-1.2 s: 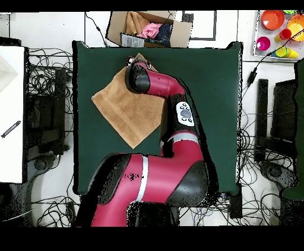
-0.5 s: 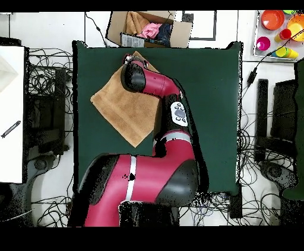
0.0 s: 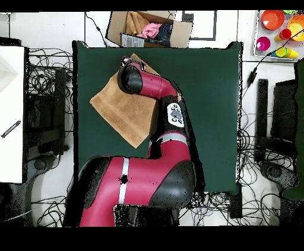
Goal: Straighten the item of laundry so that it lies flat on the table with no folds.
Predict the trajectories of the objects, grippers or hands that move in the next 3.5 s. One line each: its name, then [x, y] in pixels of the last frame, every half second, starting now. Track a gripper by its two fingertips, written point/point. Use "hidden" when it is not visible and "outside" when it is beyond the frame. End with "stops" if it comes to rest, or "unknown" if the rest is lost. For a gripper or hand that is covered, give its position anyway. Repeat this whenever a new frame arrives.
gripper: [135, 59]/[135, 59] [133, 61]/[141, 64] [132, 61]/[141, 63] [133, 71]/[142, 73] [138, 79]/[147, 81] [148, 93]/[157, 97] [148, 113]/[157, 116] [154, 117]/[163, 121]

